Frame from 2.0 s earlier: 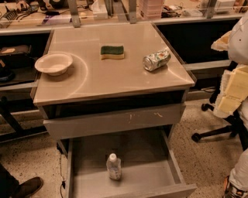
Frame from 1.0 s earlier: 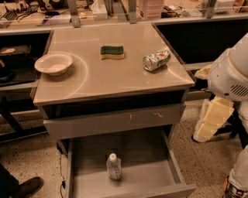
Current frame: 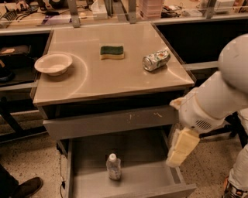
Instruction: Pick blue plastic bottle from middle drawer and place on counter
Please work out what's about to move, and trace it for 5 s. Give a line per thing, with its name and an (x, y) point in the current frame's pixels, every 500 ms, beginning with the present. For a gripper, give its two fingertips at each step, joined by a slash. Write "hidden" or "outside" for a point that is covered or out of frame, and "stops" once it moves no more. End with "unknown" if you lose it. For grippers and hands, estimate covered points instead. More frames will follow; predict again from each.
robot gripper: (170, 165)/(170, 104) (145, 180)/(149, 122) (133, 183)/(141, 127) (128, 184)/(137, 134) (125, 185)/(135, 138) (123, 185)/(133, 141) (121, 186)/(131, 144) (114, 184)/(126, 144) (108, 182)/(121, 144) (103, 181)/(117, 144) (101, 176)/(113, 148)

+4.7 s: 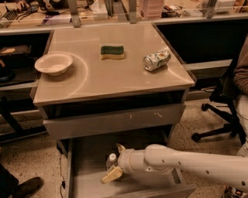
clear plastic bottle with blue label: (114, 167) (114, 167) (114, 168) (113, 167) (112, 165) (111, 157) (110, 149) (109, 143) (108, 136) (108, 121) (108, 101)
robot gripper: (102, 182)/(117, 145) (101, 173)/(112, 150) (102, 169)/(109, 153) (102, 166)/(107, 153) (100, 163)/(106, 150) (98, 155)/(105, 142) (95, 147)/(104, 133) (93, 141)/(103, 127) (93, 133)/(102, 119) (91, 119)/(102, 104) (90, 99)/(102, 82)

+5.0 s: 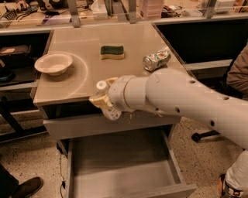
clear plastic bottle with blue label: (108, 101) (109, 88) (109, 75) (109, 67) (105, 59) (101, 49) (98, 47) (95, 47) (95, 51) (96, 55) (96, 55)
robot gripper: (90, 99)/(102, 82) (90, 84)/(103, 66) (89, 72)/(103, 51) (88, 64)/(102, 43) (85, 56)/(100, 35) (82, 44)/(97, 25) (80, 41)/(94, 24) (79, 41)/(93, 25) (80, 45)/(93, 28) (81, 48)/(95, 31) (81, 48)/(95, 31)

